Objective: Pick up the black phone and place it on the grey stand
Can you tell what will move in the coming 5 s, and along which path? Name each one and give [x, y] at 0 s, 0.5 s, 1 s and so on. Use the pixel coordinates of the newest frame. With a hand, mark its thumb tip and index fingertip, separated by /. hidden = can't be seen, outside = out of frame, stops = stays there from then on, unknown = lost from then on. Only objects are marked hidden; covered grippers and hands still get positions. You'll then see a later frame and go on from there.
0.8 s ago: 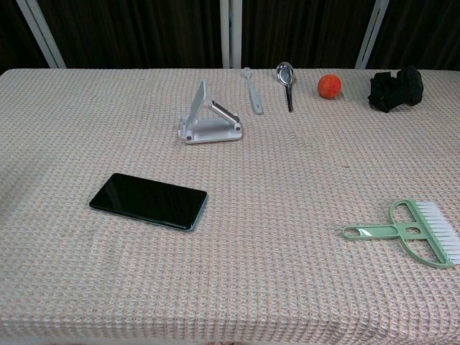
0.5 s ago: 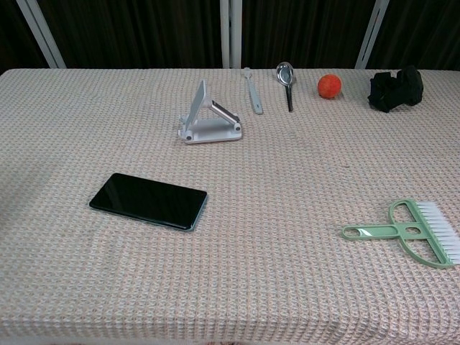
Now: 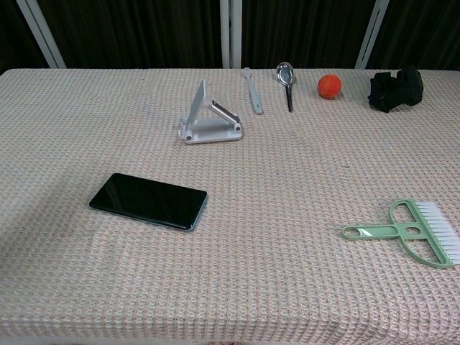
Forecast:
black phone: [149, 201] [149, 201] [149, 201] [149, 201] [149, 201] [149, 201] [146, 204] [141, 197] [128, 167] [104, 92] [132, 50]
left robot hand: outside [135, 226]/[174, 151] [152, 244]/[190, 165] [146, 240]/[187, 171] [145, 238]/[187, 178] [146, 236]/[184, 185] [143, 233]/[179, 190] [136, 224]/[172, 180] [125, 191]/[154, 149] [111, 104]/[118, 64] [144, 57]/[137, 20]

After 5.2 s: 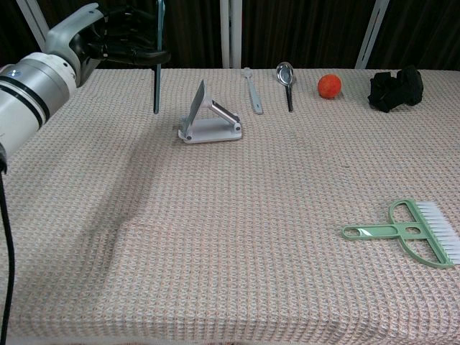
black phone: [158, 49] [187, 61] [202, 72] [203, 77] [202, 83] [202, 84] [202, 88] [202, 90] [198, 86] stops
left robot hand: [170, 56]/[161, 22] [199, 65]/[191, 34] [213, 78]/[206, 45] [213, 87]/[208, 51] [213, 90]/[208, 58] [213, 91]/[208, 59] [214, 95]/[208, 63] [214, 98]/[211, 66] [206, 89]/[205, 59] [205, 88]/[201, 49] [191, 89]/[183, 40]

